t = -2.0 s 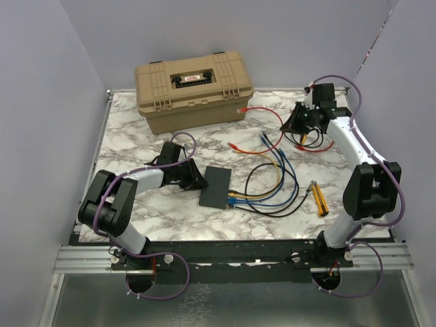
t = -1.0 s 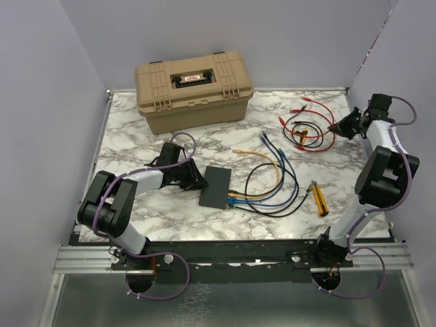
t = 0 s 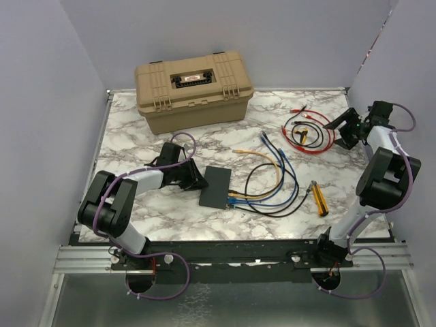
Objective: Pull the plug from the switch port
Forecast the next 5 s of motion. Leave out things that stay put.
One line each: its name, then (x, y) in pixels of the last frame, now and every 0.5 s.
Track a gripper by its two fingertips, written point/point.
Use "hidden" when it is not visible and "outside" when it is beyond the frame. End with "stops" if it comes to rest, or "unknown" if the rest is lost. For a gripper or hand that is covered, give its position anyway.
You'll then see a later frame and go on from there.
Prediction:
robot's left gripper: (202, 187)/(207, 184) (202, 185)/(206, 183) (199, 184)/(202, 183) (195, 187)/(200, 185) (194, 187)/(200, 185) (194, 187)/(201, 184) (192, 188)/(200, 185) (196, 187)/(202, 185) (201, 188)/(205, 186) stops
robot's right gripper: (325, 127)/(334, 141) (304, 128)/(314, 140) (280, 144)/(293, 153) (254, 167)/(268, 171) (235, 183)/(247, 185) (224, 177)/(235, 180) (228, 174)/(240, 175) (233, 187)/(243, 188) (232, 187)/(239, 189) (240, 184)/(247, 188) (241, 187)/(245, 190)

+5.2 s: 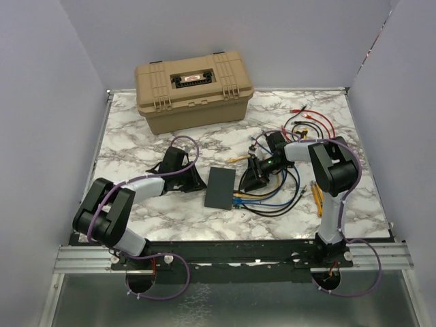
robot's left gripper: (202, 187)/(206, 185) (203, 186)/(206, 185) (202, 185)/(208, 183) (201, 184)/(211, 181) (206, 186)/(213, 183) (210, 182)/(211, 182) (210, 181)/(211, 181) (209, 183)/(213, 181) (204, 183)/(213, 180) (203, 180)/(206, 179) (204, 178)/(207, 177)
robot's right gripper: (241, 188)/(244, 191) (239, 189)/(242, 191) (236, 190)/(238, 192) (236, 190)/(238, 192) (235, 191)/(236, 192) (234, 191)/(236, 193) (233, 190)/(236, 193) (235, 192)/(237, 194) (227, 192)/(229, 193) stops

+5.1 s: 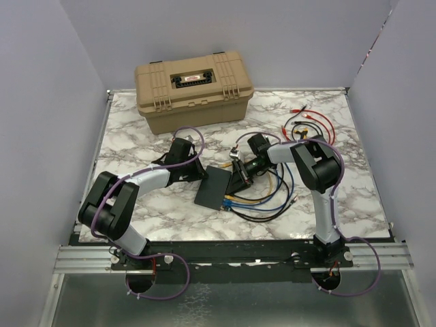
short black network cable: (264, 175) (264, 175) (264, 176) (265, 177) (267, 177) (269, 178) (269, 178) (269, 178) (269, 176) (267, 168) (260, 147)
robot's right gripper: (227, 192)/(229, 194) (227, 193)/(228, 194) (228, 193)/(228, 194) (230, 194)/(231, 194) (235, 194)/(237, 194) (239, 193)/(244, 193) (239, 196)/(244, 195) (239, 199)/(242, 199) (242, 195)/(243, 195) (238, 172)/(238, 171) (235, 138)/(235, 138)

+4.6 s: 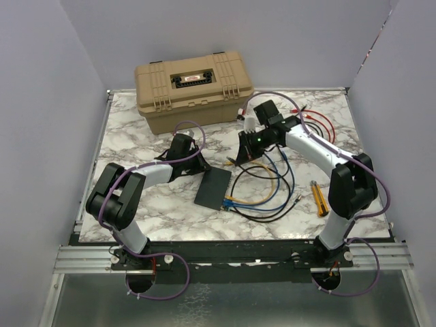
short black network cable: (266, 164) (258, 141) (281, 131) (296, 108) (311, 117) (312, 134) (310, 140) stops
robot's left gripper: (206, 172)/(209, 171) (206, 171)/(209, 170) (206, 169)/(209, 168) (206, 169)/(208, 169) (206, 169)/(208, 169) (206, 169)/(208, 169) (206, 169)/(208, 169) (206, 169)/(208, 168) (205, 171)/(207, 170) (199, 181)/(205, 179) (196, 186)/(206, 183)
robot's right gripper: (237, 164)/(237, 164) (234, 128)/(234, 128) (253, 107)/(253, 107) (278, 76)/(278, 76) (295, 87)/(295, 87) (290, 114)/(291, 114) (287, 112)/(299, 117) (278, 122)/(293, 128) (264, 154)/(278, 159) (251, 176)/(265, 179) (238, 178)/(250, 180)

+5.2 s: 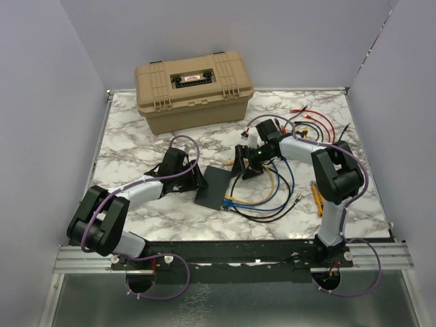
robot's right gripper: (230, 177)/(242, 179) (222, 172)/(232, 174) (227, 169)/(239, 170) (239, 181)/(247, 185) (236, 188)/(243, 191) (231, 192)/(235, 194) (229, 194)/(232, 196) (227, 198)/(228, 199) (222, 191)/(223, 191) stops

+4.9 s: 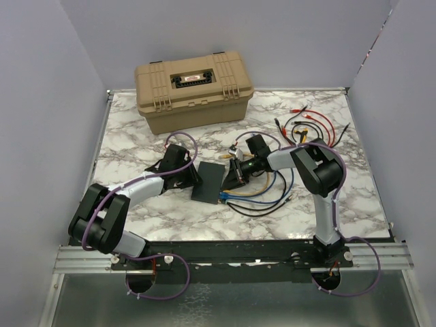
yellow network cable: (247, 175) (249, 175) (251, 175) (258, 176) (257, 170) (250, 163) (246, 165) (245, 167) (250, 171) (251, 169) (248, 161)
robot's left gripper: (196, 182)/(201, 180) (197, 182)/(202, 180) (200, 180)/(205, 178) (202, 177)/(205, 175) (203, 173)/(206, 172) (203, 172)/(206, 171) (203, 172)/(205, 171) (203, 172)/(205, 171) (202, 174)/(204, 173) stops
robot's right gripper: (222, 190)/(223, 190) (225, 189)/(225, 189) (228, 190)/(228, 190) (236, 192)/(236, 192) (230, 167)/(230, 167) (220, 163)/(221, 163) (220, 161)/(228, 159) (223, 178)/(230, 174) (228, 180)/(229, 179) (228, 177)/(228, 176) (227, 163)/(227, 163)

